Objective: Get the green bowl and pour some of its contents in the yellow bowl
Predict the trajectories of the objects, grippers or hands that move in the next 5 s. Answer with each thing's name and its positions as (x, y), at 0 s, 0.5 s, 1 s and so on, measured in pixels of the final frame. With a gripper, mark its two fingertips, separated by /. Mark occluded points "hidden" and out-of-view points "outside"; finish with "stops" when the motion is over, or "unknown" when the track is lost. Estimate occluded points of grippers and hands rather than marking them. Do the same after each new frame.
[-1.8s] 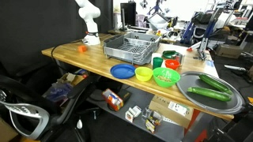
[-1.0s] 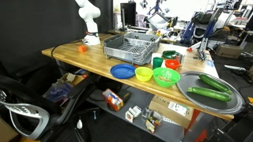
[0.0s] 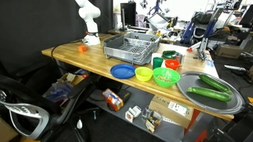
gripper: outside/(242, 39) (233, 39)/(223, 40) (233, 39)/(222, 40) (226, 41)/(219, 42) (204, 51)/(200, 50) (200, 57)/(196, 55) (199, 56)/(194, 54) (189, 65)/(182, 63) (182, 73)/(175, 72) (179, 75)/(172, 74) (175, 77)/(171, 76)

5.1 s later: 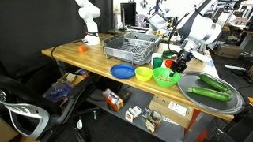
green bowl: (166, 77) (168, 77) (168, 73) (168, 69) (166, 63) (163, 58) (160, 60) (159, 61) (158, 62) stops
beige cereal pieces: (164, 79) (166, 79) (166, 75) (166, 71) (165, 66) (164, 61) (161, 63) (159, 65) (157, 65) (157, 64) (155, 64)
gripper: (175, 77)/(171, 77) (174, 77)/(174, 77) (176, 75)/(175, 75) (175, 68)/(174, 68) (175, 59)/(174, 59) (173, 54)/(173, 54) (170, 56)/(169, 57) (168, 55)/(168, 55) (166, 55)/(165, 55) (166, 52)/(165, 53) (164, 51)/(163, 51)

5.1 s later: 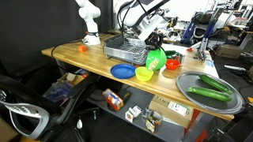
beige cereal pieces: (154, 64) (152, 64) (151, 65) (152, 64) (150, 65) (148, 67) (146, 69) stops
gripper: (163, 51)/(162, 51) (161, 49)/(160, 50) (160, 50)/(159, 51) (160, 48)/(159, 49) (159, 47)/(159, 47) (157, 46)/(157, 47) (157, 46)/(157, 47) stops

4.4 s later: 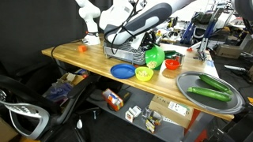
green bowl: (155, 57) (154, 56) (153, 55) (151, 54) (150, 54) (149, 53) (151, 55) (158, 60) (166, 64) (173, 67) (171, 71)
gripper: (158, 46)/(158, 46) (158, 45)/(158, 45) (158, 43)/(157, 44) (157, 45)/(156, 46) (158, 46)/(158, 47) (158, 48)/(158, 48) (160, 52)/(159, 52) (164, 56)/(164, 56) (178, 72)/(177, 72) (184, 72)/(183, 71) (180, 74)/(180, 74)

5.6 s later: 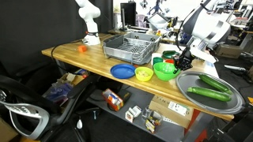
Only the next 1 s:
gripper: (175, 74)/(175, 74) (177, 77)/(172, 75) (185, 73)/(175, 68)

